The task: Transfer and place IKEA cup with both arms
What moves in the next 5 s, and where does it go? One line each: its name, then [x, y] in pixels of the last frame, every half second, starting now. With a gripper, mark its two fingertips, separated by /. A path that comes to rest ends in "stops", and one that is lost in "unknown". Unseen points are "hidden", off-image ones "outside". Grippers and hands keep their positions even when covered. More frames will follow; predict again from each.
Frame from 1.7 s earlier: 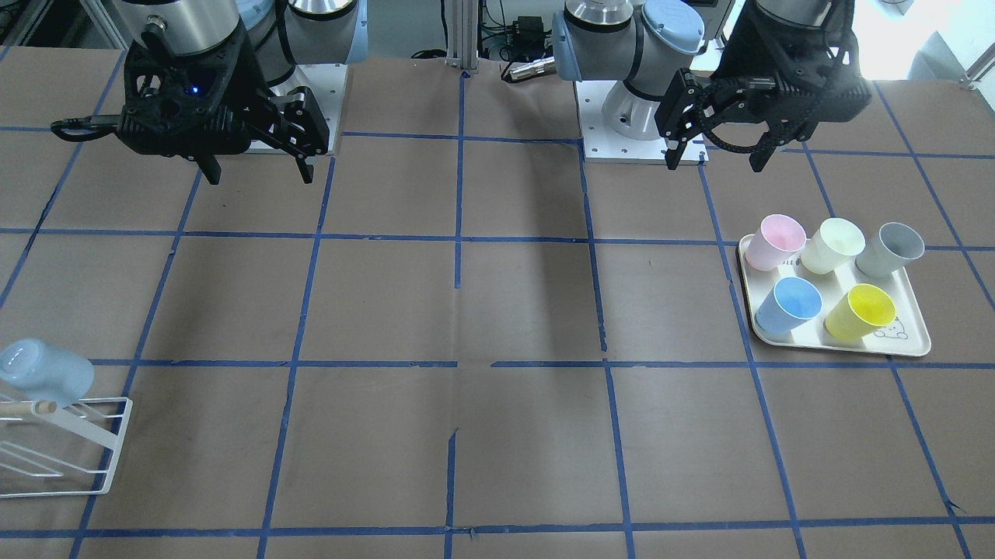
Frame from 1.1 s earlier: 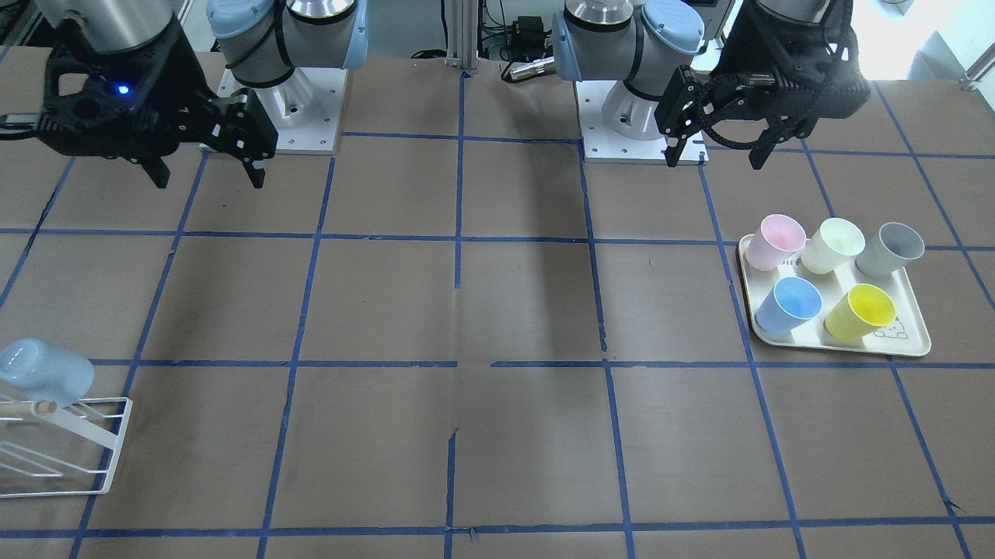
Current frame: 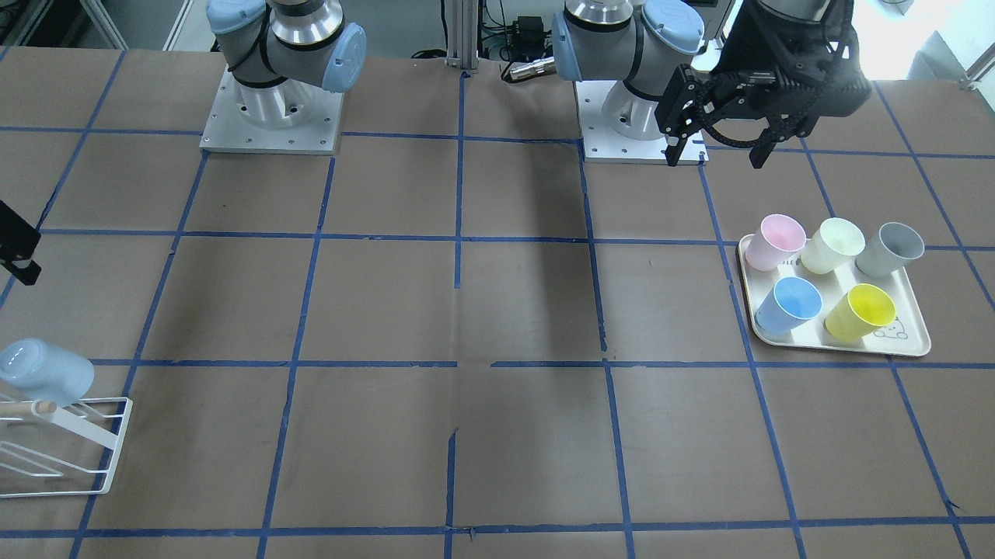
light blue cup: [48, 371] [48, 371] [48, 371] [48, 371] [48, 371] [48, 371] [48, 371] [50, 372] [51, 373] [46, 350] [40, 327]
robot's right gripper: [34, 274]/outside [38, 328]/outside [62, 343]/outside [58, 346]/outside [63, 346]/outside [67, 347]/outside [73, 350]/[5, 358] [76, 353]/[15, 361] [73, 353]/[23, 359] [66, 349]/[14, 355] [53, 308]/outside

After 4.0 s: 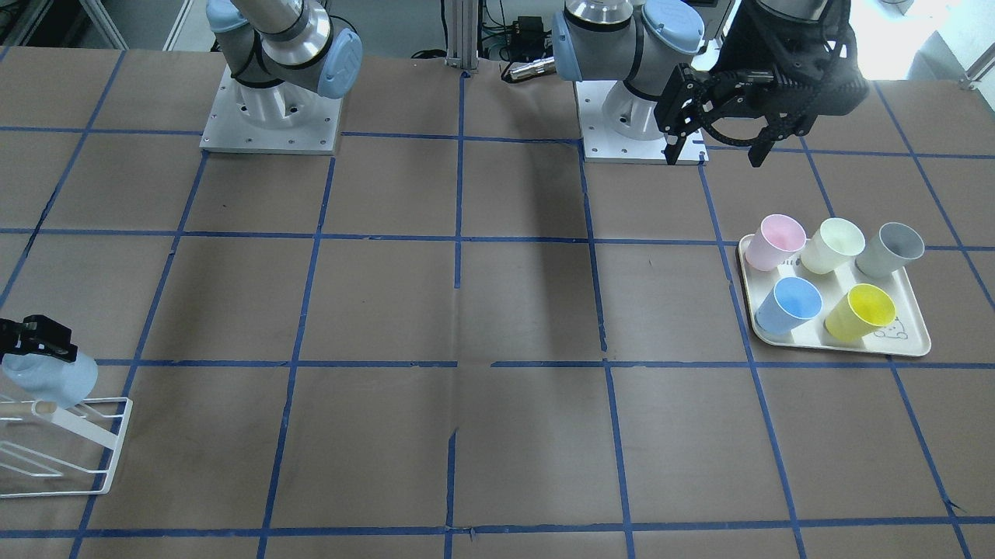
light blue cup: [51, 373] [46, 350] [40, 326] [108, 301] [196, 275] [275, 244] [333, 204] [389, 164] [420, 127] stops
robot's left gripper: [748, 163]/[672, 162] [748, 163]/[672, 162] [748, 163]/[672, 161] [748, 163]/[671, 161] [740, 165]/[664, 162] [665, 192]/[603, 177] [560, 227]/[528, 202] [514, 217]/[518, 190] [474, 198]/[486, 169] [455, 181]/[465, 148] [448, 170]/[457, 136]
robot's right gripper: [73, 353]/[23, 359] [66, 348]/[13, 354] [53, 306]/outside [132, 275]/[91, 289] [212, 248]/[195, 265] [275, 222]/[273, 243] [350, 176]/[346, 208] [383, 126]/[379, 166] [414, 91]/[407, 134] stops

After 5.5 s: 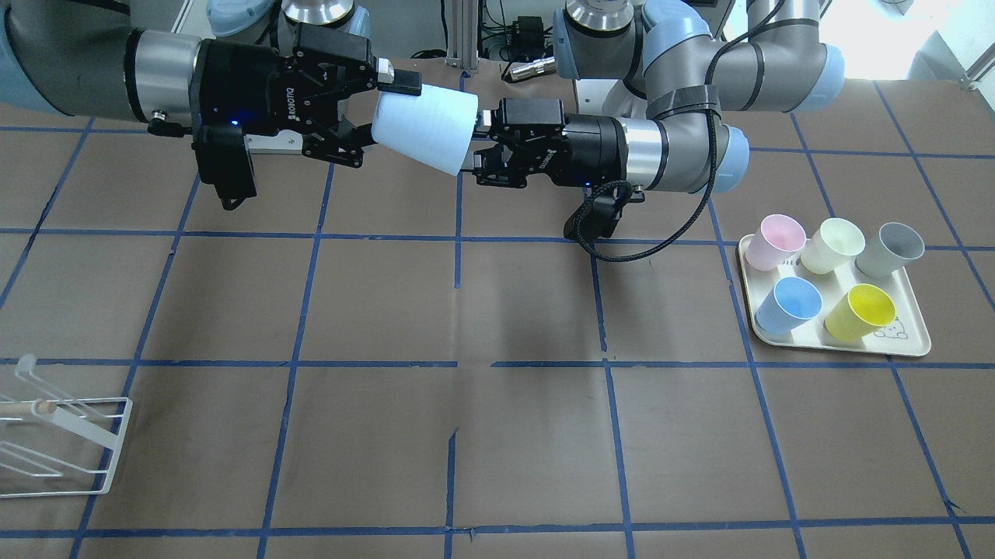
light blue cup: [426, 126] [428, 120] [430, 113] [433, 109] [436, 109] [461, 130] [542, 194] [637, 210] [731, 226] [820, 244] [902, 264]
robot's left gripper: [438, 160]/[446, 124] [431, 141]/[433, 128] [431, 126]/[431, 123] [431, 122]/[431, 120] [433, 123]/[434, 121] [449, 136]/[449, 133] [536, 217]/[537, 215] [619, 269]/[618, 269] [732, 251]/[729, 251] [869, 227]/[866, 226] [963, 254]/[960, 254]
robot's right gripper: [420, 90]/[412, 134] [420, 90]/[412, 134] [416, 85]/[406, 139] [414, 82]/[403, 140] [409, 76]/[398, 134] [400, 77]/[381, 132] [382, 86]/[350, 136] [316, 142]/[260, 167] [257, 186]/[185, 184] [273, 219]/[195, 211] [268, 228]/[187, 221]

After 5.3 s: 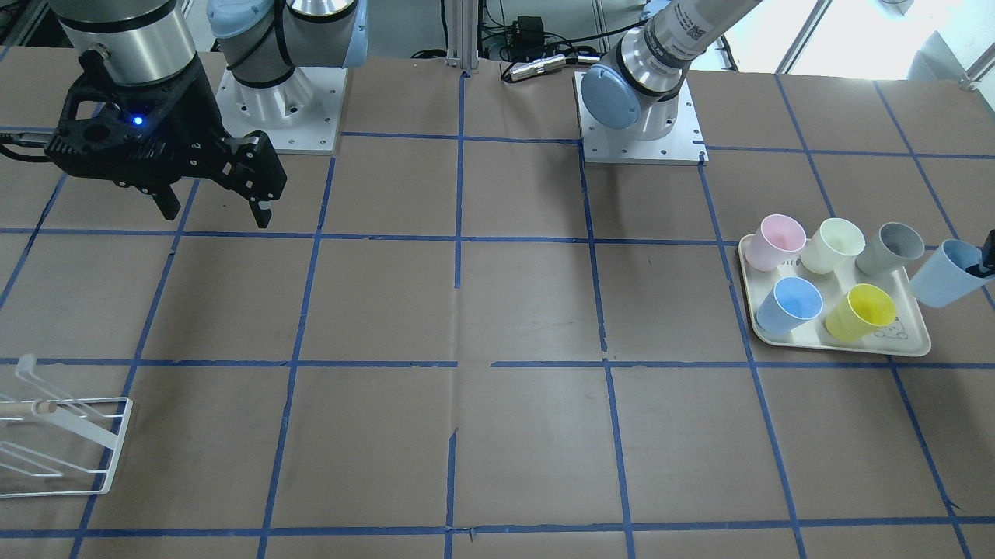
light blue cup: [945, 275] [936, 287] [929, 298] [925, 306] stops
robot's left gripper: [973, 274]/[970, 273] [961, 292]/[958, 291] [952, 300]/[950, 299] [947, 308]/[945, 307] [944, 311]/[941, 310] [948, 316]/[931, 308] [989, 321]/[953, 303] [980, 309]/[940, 292] [884, 284]/[833, 275] [763, 234]/[704, 231] [711, 211]/[646, 211]

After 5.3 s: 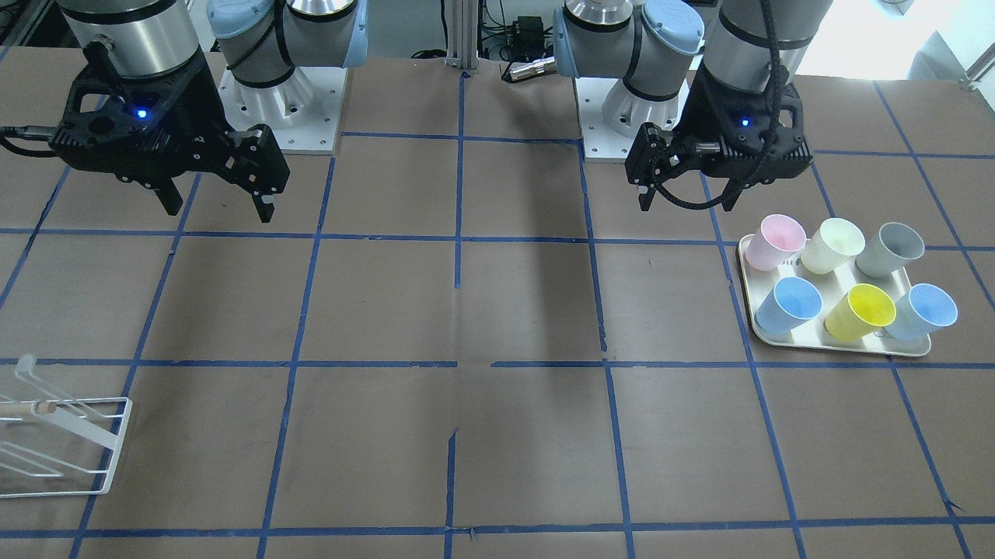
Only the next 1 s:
robot's left gripper: [719, 208]/[648, 208] [736, 192]/[663, 194] [747, 182]/[674, 185]

